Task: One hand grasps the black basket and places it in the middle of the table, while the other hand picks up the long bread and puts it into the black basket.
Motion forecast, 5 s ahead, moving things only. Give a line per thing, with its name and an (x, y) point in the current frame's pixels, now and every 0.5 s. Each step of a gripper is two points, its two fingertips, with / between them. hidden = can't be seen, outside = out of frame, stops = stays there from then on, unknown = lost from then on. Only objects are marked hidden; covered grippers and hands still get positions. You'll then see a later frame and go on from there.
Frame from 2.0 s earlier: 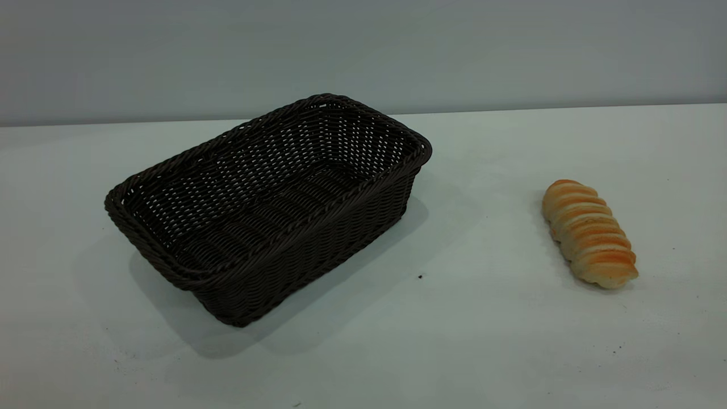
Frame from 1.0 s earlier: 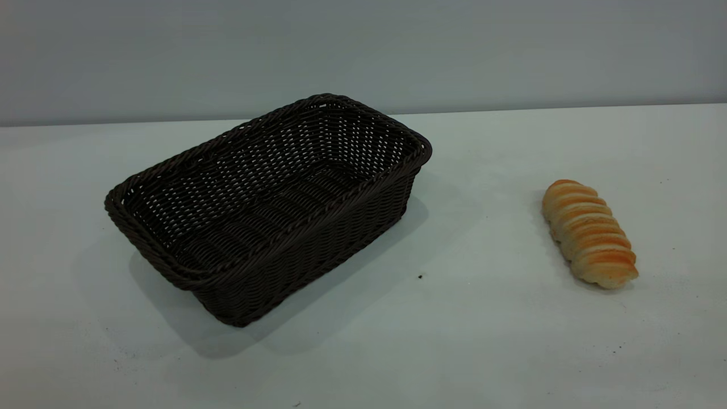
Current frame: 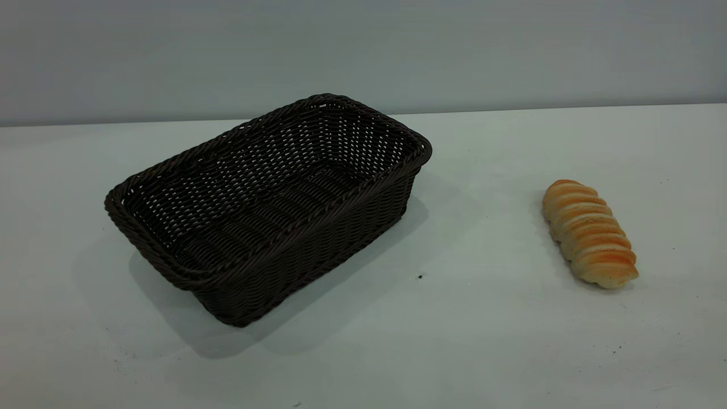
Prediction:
black wicker basket: (270, 207) (270, 207) (270, 207) (270, 207) (270, 207) (270, 207) (278, 201) (286, 196) (300, 193) (344, 204) (360, 214)
robot's left gripper: outside outside outside outside (71, 185)/(135, 178) (90, 232)/(153, 205) (123, 249)/(178, 217) (169, 286)/(208, 256) (197, 245)/(206, 236) (224, 210)/(235, 208) (231, 227)/(242, 224)

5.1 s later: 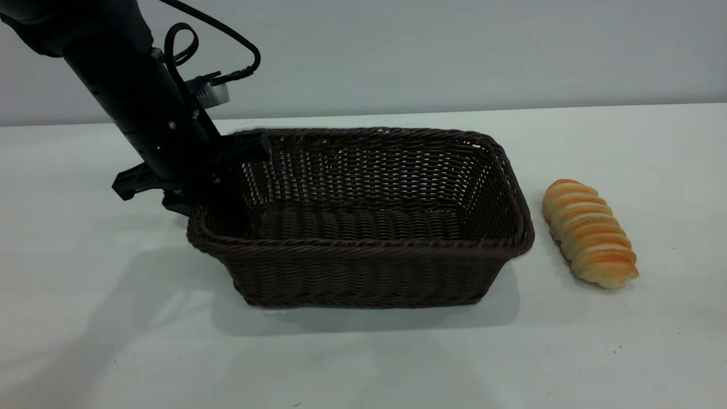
long ridged bread: (590, 234) (590, 234) (590, 234) (590, 234) (590, 219) (552, 197) (447, 222) (438, 226) stops
robot's left gripper: (228, 228)/(246, 223) (156, 183)/(208, 179) (64, 36)/(122, 36) outside outside outside outside outside outside outside outside
robot's right gripper: outside outside outside (627, 162)/(672, 156) (580, 246)/(612, 239) (608, 109)/(612, 109) (458, 126)/(476, 122) (597, 75)/(634, 75) outside outside outside

